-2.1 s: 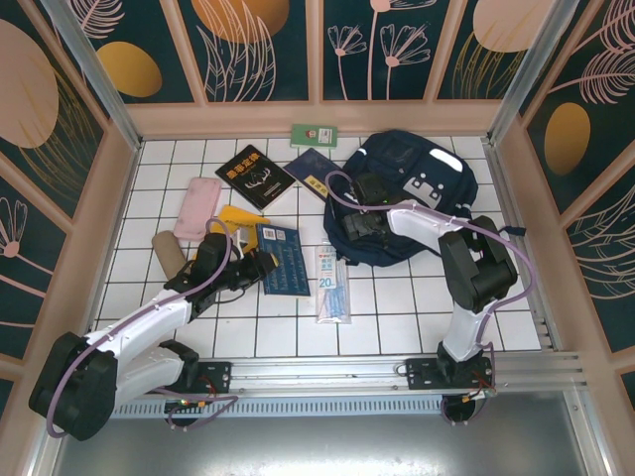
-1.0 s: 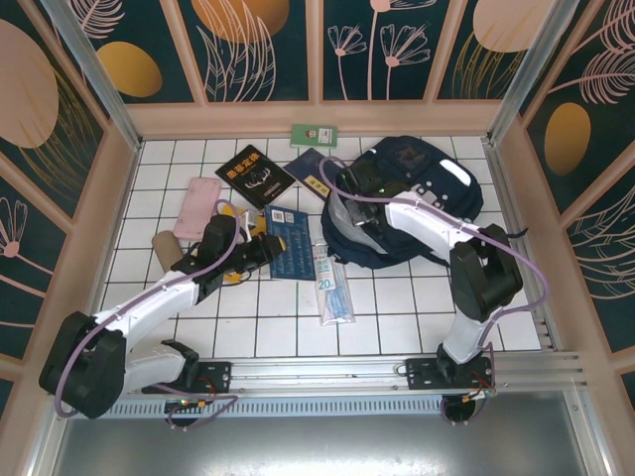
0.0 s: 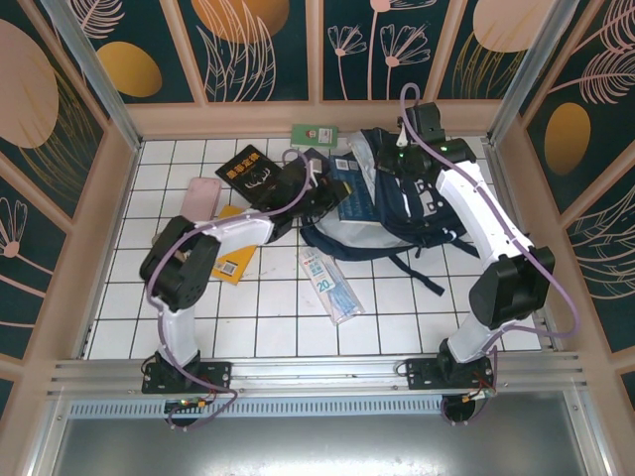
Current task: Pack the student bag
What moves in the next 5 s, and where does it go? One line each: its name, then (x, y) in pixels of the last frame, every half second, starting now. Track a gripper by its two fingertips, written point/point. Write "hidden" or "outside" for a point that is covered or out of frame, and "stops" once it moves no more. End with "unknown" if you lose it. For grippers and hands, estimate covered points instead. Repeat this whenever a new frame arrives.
navy backpack: (389, 199) (387, 201) (395, 201) (406, 205) (410, 218) stops
yellow book: (229, 244) (229, 244) (229, 244) (229, 244) (229, 244) (229, 244) (241, 242) (260, 238) stops
robot's left gripper: (346, 191)/(348, 190) (370, 182)/(372, 180) (401, 209)/(407, 204) (378, 203)/(396, 191) (318, 192)/(340, 181) (238, 219)/(264, 204) (213, 258)/(239, 241) (261, 255)/(278, 236) (254, 244)/(274, 227) (241, 264)/(248, 259) (245, 261)/(250, 258)
robot's right gripper: (380, 162)/(381, 162) (376, 163)/(377, 164) (391, 159)/(391, 160) (407, 160)/(408, 161) (391, 181)/(392, 182) (363, 180)/(380, 187) (306, 208)/(325, 212) (292, 214)/(308, 219) (291, 226)/(305, 231) (284, 232)/(298, 235) (278, 233)/(291, 235)

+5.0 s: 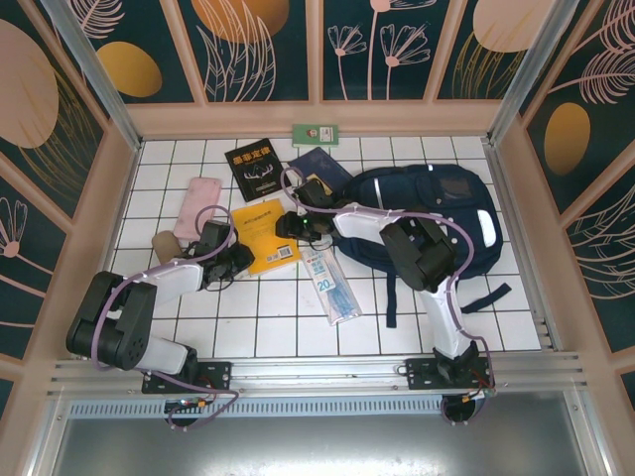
yellow book: (265, 237) (265, 237) (265, 238) (261, 236) (262, 233) (268, 221) (273, 201) (278, 181) (276, 192) (274, 196) (274, 197)
robot's left gripper: (245, 261)/(250, 258) (243, 261)/(247, 258) (243, 261)/(247, 258) (239, 263)/(243, 259) (244, 262)/(249, 259) (240, 248)/(257, 231) (260, 221)/(267, 203) (264, 197)/(264, 195) (260, 203)/(261, 201) (259, 208)/(260, 205) (258, 208)/(259, 206)
robot's right gripper: (278, 233)/(291, 235) (277, 230)/(289, 233) (278, 238)/(292, 239) (276, 236)/(285, 240) (265, 246)/(270, 248) (282, 229)/(285, 231) (287, 201)/(288, 203) (287, 201)/(288, 203) (333, 191)/(344, 194) (360, 217)/(373, 217) (365, 218)/(366, 218)

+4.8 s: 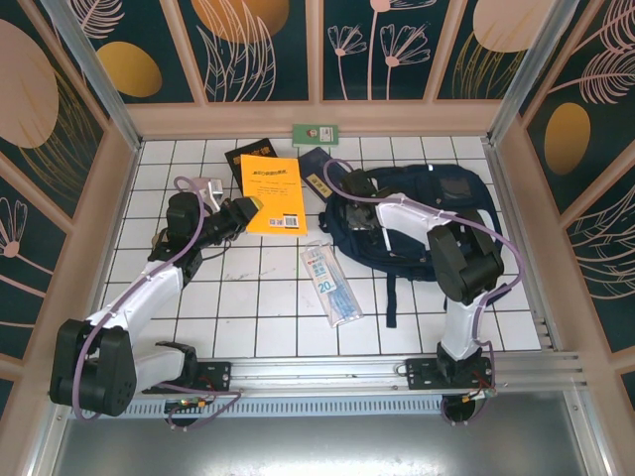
navy backpack: (412, 222) (411, 222) (397, 211) (392, 207) (391, 206) (393, 208) (395, 214) (398, 219) stops
yellow book: (274, 195) (274, 198) (309, 210) (355, 206) hidden (404, 210) hidden hidden hidden hidden hidden
black book with gold title: (258, 170) (258, 170) (258, 170) (258, 170) (258, 170) (258, 170) (258, 170) (258, 170) (258, 170) (258, 170) (253, 194)
robot's left gripper: (258, 207)/(259, 205) (259, 211)/(260, 208) (292, 220)/(294, 218) (351, 214)/(353, 211) (395, 215)/(398, 213) (376, 219)/(399, 208) (323, 214)/(349, 202) (278, 200)/(306, 186) (244, 196)/(270, 179) (260, 180)/(281, 165) (255, 204)/(274, 188)
robot's right gripper: (363, 218)/(368, 218) (366, 209)/(366, 209) (372, 179)/(372, 179) (381, 170)/(382, 170) (381, 172)/(382, 173) (386, 172)/(386, 172) (381, 187)/(382, 187) (361, 203)/(372, 206) (337, 208)/(361, 211) (312, 214)/(342, 217) (301, 214)/(329, 216)

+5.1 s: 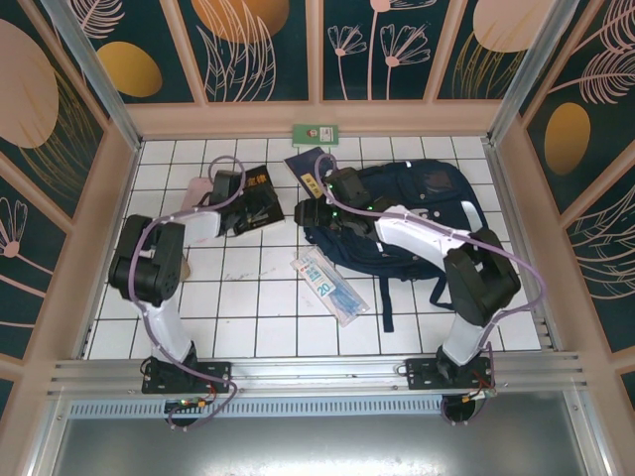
black book with gold title: (252, 200) (246, 237) (246, 238) (250, 236) (253, 232) (252, 227) (251, 218) (254, 209) (256, 206) (278, 200) (324, 189)
robot's left gripper: (253, 213)/(271, 197) (242, 251)/(261, 231) (215, 259)/(238, 238) (223, 259)/(241, 242) (245, 243)/(254, 227) (245, 251)/(253, 239) (245, 244)/(247, 241) (247, 228)/(249, 225) (248, 226)/(250, 224) (266, 225)/(268, 222) (312, 208)/(314, 205)
robot's right gripper: (299, 215)/(326, 217) (279, 222)/(292, 223) (266, 240)/(278, 240) (264, 241)/(274, 240) (270, 233)/(280, 233) (269, 236)/(278, 236) (279, 220)/(294, 218) (336, 210)/(356, 208) (349, 220)/(356, 219) (358, 205)/(358, 205) (389, 170)/(389, 170)

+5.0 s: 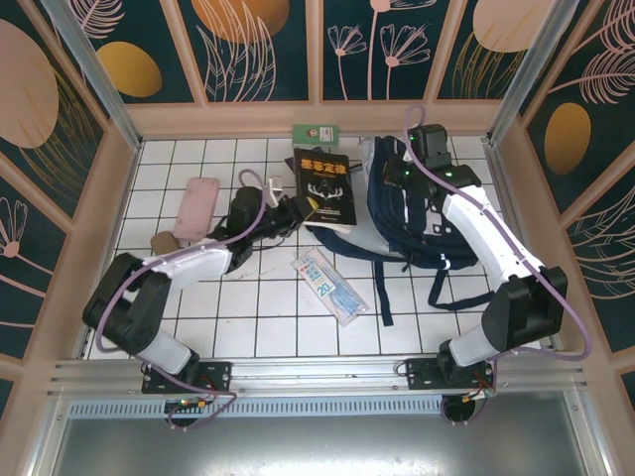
black book with gold title: (324, 189) (385, 194) hidden hidden hidden hidden hidden hidden hidden hidden hidden
robot's left gripper: (313, 208)/(315, 205) (375, 212)/(377, 209) (403, 209)/(406, 207) (393, 203)/(394, 201) (387, 225)/(390, 223) (414, 217)/(421, 214) (397, 216)/(413, 212) (415, 215)/(422, 213) (381, 216)/(401, 211) (317, 198)/(343, 194) (299, 178)/(309, 175)
robot's right gripper: (389, 170)/(389, 170) (394, 165)/(395, 165) (398, 163)/(399, 163) (399, 163)/(399, 164) (399, 163)/(400, 163) (401, 163)/(402, 163) (401, 163)/(402, 164) (401, 163)/(402, 164) (396, 169)/(397, 169) (386, 180)/(386, 180) (373, 196)/(374, 196)

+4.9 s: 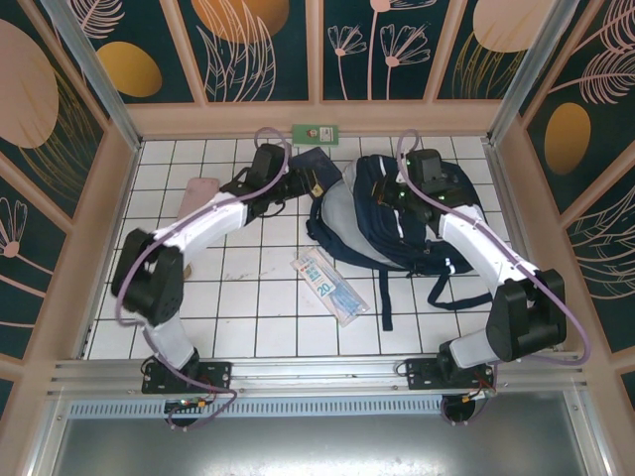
navy notebook with yellow label: (315, 175) (316, 175) (292, 187) (267, 207) (263, 211) (263, 210) (263, 210) (261, 210) (260, 205) (267, 201) (287, 178)
robot's left gripper: (297, 182)/(310, 178) (315, 170)/(322, 166) (289, 193)/(292, 191) (255, 221)/(260, 218) (239, 226)/(252, 217) (238, 234)/(248, 226) (245, 226)/(248, 223) (238, 223)/(241, 221) (243, 223)/(246, 220) (241, 228)/(248, 222) (245, 204)/(259, 189)
robot's right gripper: (377, 190)/(377, 190) (368, 207)/(371, 207) (363, 195)/(376, 197) (327, 192)/(339, 193) (288, 203)/(302, 204) (274, 196)/(291, 195) (272, 203)/(284, 202) (274, 207)/(281, 208) (259, 212)/(267, 213) (271, 219)/(274, 220) (290, 180)/(292, 181)

